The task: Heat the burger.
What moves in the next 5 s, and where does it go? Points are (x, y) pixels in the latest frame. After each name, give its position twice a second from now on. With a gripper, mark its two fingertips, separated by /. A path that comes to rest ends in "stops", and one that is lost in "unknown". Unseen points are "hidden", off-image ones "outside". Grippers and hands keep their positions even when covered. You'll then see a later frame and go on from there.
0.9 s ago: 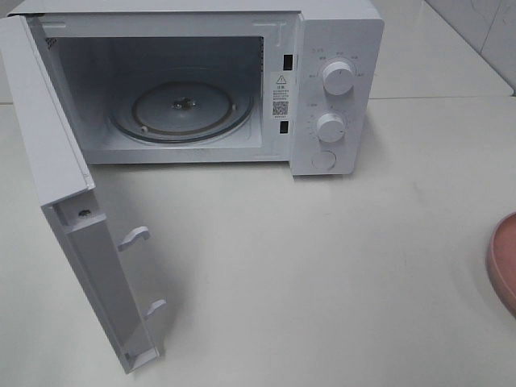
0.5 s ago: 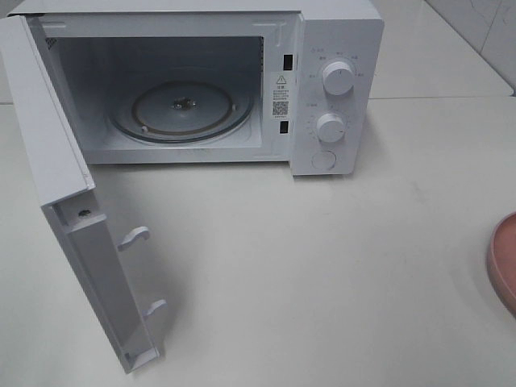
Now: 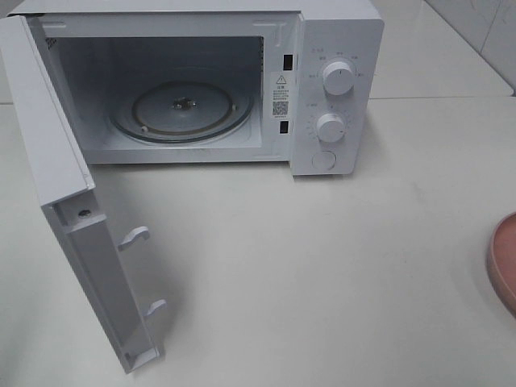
white microwave door: (76, 189) (76, 189) (76, 189) (76, 189) (80, 186) (138, 153) (154, 119) (163, 102) (163, 101) (163, 99) (163, 97)
black robot gripper: outside outside outside outside (25, 133)/(9, 190) (80, 125)/(63, 177) (124, 106)/(118, 148) (168, 82)/(174, 114) (204, 62)/(216, 91) (234, 55)/(246, 85) (260, 57)/(269, 83)

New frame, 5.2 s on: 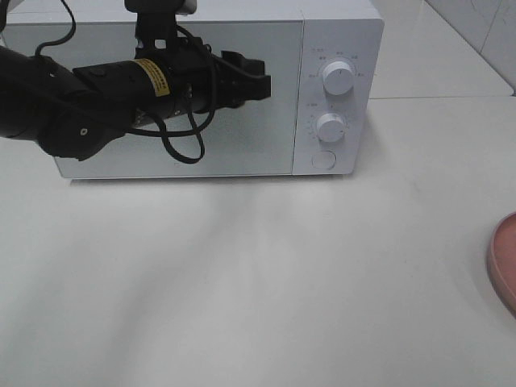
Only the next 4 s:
black robot gripper: (264, 68)/(270, 86) (234, 173)/(226, 202) (156, 173)/(148, 219) outside outside outside outside outside outside

